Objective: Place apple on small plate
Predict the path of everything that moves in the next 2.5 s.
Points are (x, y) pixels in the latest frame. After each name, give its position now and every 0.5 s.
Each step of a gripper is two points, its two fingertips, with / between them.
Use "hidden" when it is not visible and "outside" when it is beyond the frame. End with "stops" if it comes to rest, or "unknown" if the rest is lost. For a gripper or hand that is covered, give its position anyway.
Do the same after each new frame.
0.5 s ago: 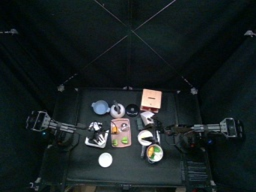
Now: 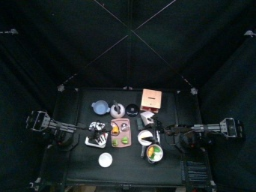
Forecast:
red apple: (99, 141) (102, 149) (105, 157) (107, 158) stops
left gripper: (99, 144)/(102, 141) (101, 152)/(105, 148) (103, 160)/(107, 155) (106, 162)/(108, 156) stops

